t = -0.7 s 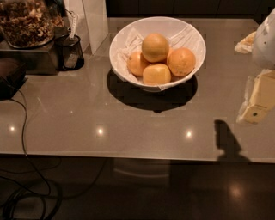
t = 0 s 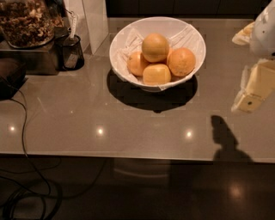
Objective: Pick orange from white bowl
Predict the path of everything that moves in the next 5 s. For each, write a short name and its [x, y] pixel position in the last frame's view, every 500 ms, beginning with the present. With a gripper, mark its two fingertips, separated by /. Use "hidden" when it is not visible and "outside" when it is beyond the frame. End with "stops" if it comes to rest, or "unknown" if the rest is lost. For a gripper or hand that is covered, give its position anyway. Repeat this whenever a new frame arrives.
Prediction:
robot gripper: [235, 110]/[234, 40] [224, 95]/[221, 27] [212, 81]/[209, 15] [193, 67]/[189, 5] [158, 62]/[153, 3] [156, 61]/[149, 1] [154, 60]/[149, 3] [153, 59]/[150, 5] [153, 58]/[150, 8] [156, 67]/[158, 24] [154, 70]/[157, 30]

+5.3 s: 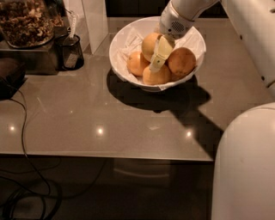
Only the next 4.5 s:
yellowish orange: [155, 47] [155, 47] [155, 48] [154, 48] [154, 48] [156, 47] [160, 43] [172, 36] [178, 61] [190, 73]
robot gripper: [153, 71]/[156, 31] [151, 72]/[154, 34] [149, 69]/[155, 35] [149, 66]/[155, 36] [149, 65]/[155, 36] [150, 64]/[156, 34] [155, 61]/[162, 30] [163, 59]/[172, 22] [166, 80]/[178, 43] [176, 93]/[191, 56]

